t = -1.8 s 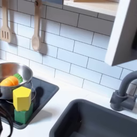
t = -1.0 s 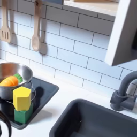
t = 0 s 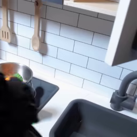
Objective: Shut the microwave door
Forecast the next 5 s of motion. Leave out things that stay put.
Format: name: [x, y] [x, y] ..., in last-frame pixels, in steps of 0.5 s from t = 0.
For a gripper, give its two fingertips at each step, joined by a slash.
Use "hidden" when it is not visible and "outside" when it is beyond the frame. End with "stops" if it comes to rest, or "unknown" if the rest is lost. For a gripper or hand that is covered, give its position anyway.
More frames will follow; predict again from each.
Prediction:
white microwave door: [123, 31] [123, 31] [123, 31] [123, 31] [123, 31] [113, 28] [104, 18] [104, 15] [104, 12] [104, 10] [104, 8]
black robot gripper: outside outside outside outside outside outside [76, 129]/[107, 136] [72, 116]/[101, 122] [67, 104]/[95, 108] [65, 92]/[92, 95] [73, 87]/[99, 89]

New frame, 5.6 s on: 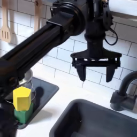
black robot gripper: [83, 81]/[108, 82] [84, 80]/[108, 80] [84, 79]/[107, 80] [84, 77]/[108, 78] [81, 77]/[105, 77] [76, 72]/[103, 71] [72, 67]/[101, 65] [67, 66]/[94, 64] [61, 65]/[88, 63] [65, 59]/[92, 56] [69, 54]/[95, 52]

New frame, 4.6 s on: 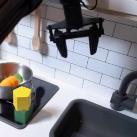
white microwave door: [104, 7] [106, 6] [107, 6] [108, 5] stops
black robot gripper: [65, 57]/[92, 54] [69, 54]/[96, 52] [66, 68]/[92, 67] [44, 93]/[74, 95] [26, 114]/[58, 119] outside outside outside outside outside outside

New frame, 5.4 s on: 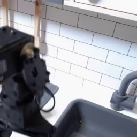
black robot gripper: outside outside [17, 80]/[22, 81] [15, 68]/[20, 69] [13, 51]/[18, 52] [6, 45]/[10, 45] [7, 33]/[11, 33] [13, 23]/[17, 23] [14, 12]/[18, 12] [11, 6]/[15, 5] outside

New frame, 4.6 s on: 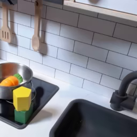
black robot gripper: [10, 4]/[14, 4] outside outside outside outside outside [17, 6]/[22, 6] [22, 39]/[27, 40] [22, 80]/[27, 81] [19, 106]/[25, 107] [12, 110]/[28, 115]

